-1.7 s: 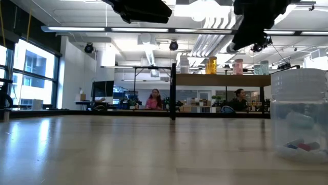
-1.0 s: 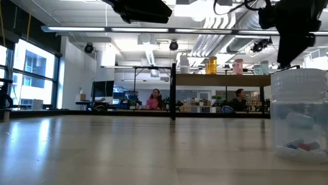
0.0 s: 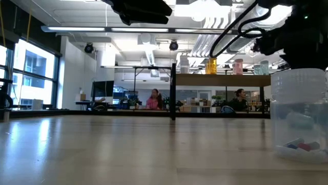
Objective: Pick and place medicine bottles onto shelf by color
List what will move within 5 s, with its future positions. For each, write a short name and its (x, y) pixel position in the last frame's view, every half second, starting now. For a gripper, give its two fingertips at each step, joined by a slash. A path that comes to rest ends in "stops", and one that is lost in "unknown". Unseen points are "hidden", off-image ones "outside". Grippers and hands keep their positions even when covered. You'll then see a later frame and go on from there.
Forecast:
green translucent medicine bottle: (300, 120) (300, 120) (300, 120) (289, 104) (263, 62) (237, 21) hidden hidden hidden hidden (198, 14)
robot's left gripper: (168, 21)/(171, 14) (168, 21)/(171, 14) (168, 21)/(171, 14) (168, 21)/(171, 14) (167, 23)/(171, 15) (168, 22)/(170, 13) (190, 9)/outside outside outside outside outside
robot's right gripper: (298, 94)/(305, 94) (302, 118)/(306, 112) (304, 127)/(307, 119) (308, 136)/(310, 132) (293, 117)/(293, 116) (243, 46)/(242, 49) outside outside outside outside outside

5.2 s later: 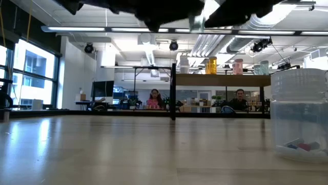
green translucent medicine bottle: (198, 14) (197, 19) (196, 25) (198, 24) (200, 21) (201, 20) (210, 13) (238, 7) (260, 19) (272, 41) (279, 57)
robot's left gripper: (204, 8)/(206, 3) (196, 44)/(197, 42) (202, 30)/(204, 27) (206, 24)/(207, 20) (206, 25)/(208, 21) (204, 28)/(208, 20) (199, 30)/(205, 21) stops
robot's right gripper: (209, 16)/(204, 24) (211, 13)/(208, 21) outside/(201, 9) outside/(194, 11) (199, 1)/(195, 11) (199, 3)/(196, 9) outside/(207, 3) outside (259, 13)/(262, 15) (267, 36)/(271, 37) (273, 52)/(278, 52)

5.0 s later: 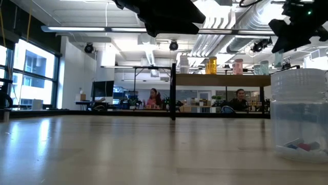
green translucent medicine bottle: (279, 57) (273, 63) (271, 65) stops
robot's left gripper: (199, 30)/(205, 21) (199, 30)/(205, 21) (199, 30)/(205, 21) (199, 30)/(205, 21) (199, 30)/(205, 21) (199, 30)/(205, 21) (199, 30)/(205, 21) (199, 30)/(205, 21) (196, 35)/(202, 26) (193, 41)/(198, 33) (192, 43)/(196, 34)
robot's right gripper: (273, 52)/(278, 52) (265, 56)/(270, 56) (265, 62)/(270, 62) (264, 62)/(271, 62) (263, 61)/(272, 61) (262, 60)/(271, 60) (265, 62)/(275, 62) (266, 61)/(275, 61) (262, 48)/(269, 51) (266, 49)/(269, 57) (261, 26)/(257, 40)

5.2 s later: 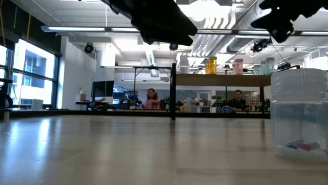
clear medicine bottle with pills: (300, 116) (300, 116) (300, 116) (300, 116) (300, 116) (300, 116) (300, 116) (302, 115) (282, 99) (239, 66) (200, 51)
robot's left gripper: (192, 43)/(196, 34) (192, 43)/(196, 34) (192, 43)/(196, 34) (192, 43)/(196, 34) (192, 43)/(196, 34) (192, 43)/(196, 34) (192, 43)/(196, 34) (192, 43)/(196, 34) (192, 42)/(196, 33) (195, 38)/(194, 21) (195, 39)/(195, 24)
robot's right gripper: (260, 10)/(252, 27) (303, 20)/(279, 38) outside/(302, 74) outside/(305, 110) outside/(307, 130) outside/(287, 118) outside/(284, 124) outside/(272, 145) (311, 154)/(276, 146) (239, 88)/(227, 93) (200, 65)/(198, 74)

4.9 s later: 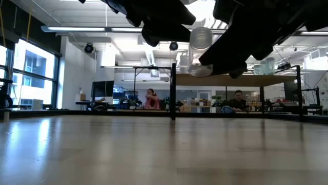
clear medicine bottle with pills: (201, 52) (195, 47) (194, 47) (193, 46) (194, 46) (197, 46) (196, 47) (187, 51) (184, 55) (182, 58) (182, 61)
robot's left gripper: (195, 38)/(194, 22) (195, 39)/(197, 24) (195, 43)/(198, 26) (196, 40)/(197, 29) (196, 39)/(197, 30) (199, 38)/(201, 31) (194, 46)/(197, 45) (183, 48)/(187, 47) (183, 47)/(186, 46) (181, 55)/(184, 54) (179, 54)/(182, 54)
robot's right gripper: (201, 62)/(198, 71) (195, 58)/(192, 67) (191, 57)/(189, 65) (190, 57)/(188, 65) (193, 53)/(190, 65) (216, 13)/(212, 30) outside/(221, 5) outside/(222, 9) stops

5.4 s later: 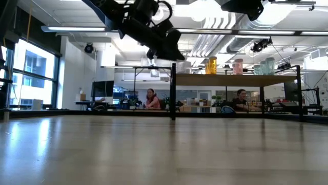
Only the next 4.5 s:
clear medicine bottle with pills: (181, 64) (185, 60) (189, 57) (189, 60) (189, 63) stops
robot's left gripper: (180, 61)/(183, 60) (185, 58)/(189, 57) (188, 52)/(192, 51) (189, 62)/(193, 61) (188, 63)/(192, 61) (186, 64)/(192, 62) (185, 54)/(192, 52) (174, 33)/(180, 29) (177, 45)/(181, 38) (177, 32)/(181, 23)
robot's right gripper: outside/(222, 9) outside/(222, 9) outside/(222, 9) outside/(222, 9) outside/(222, 9) outside/(222, 10) outside/(223, 13) (243, 5)/(235, 22) outside/(273, 20) outside

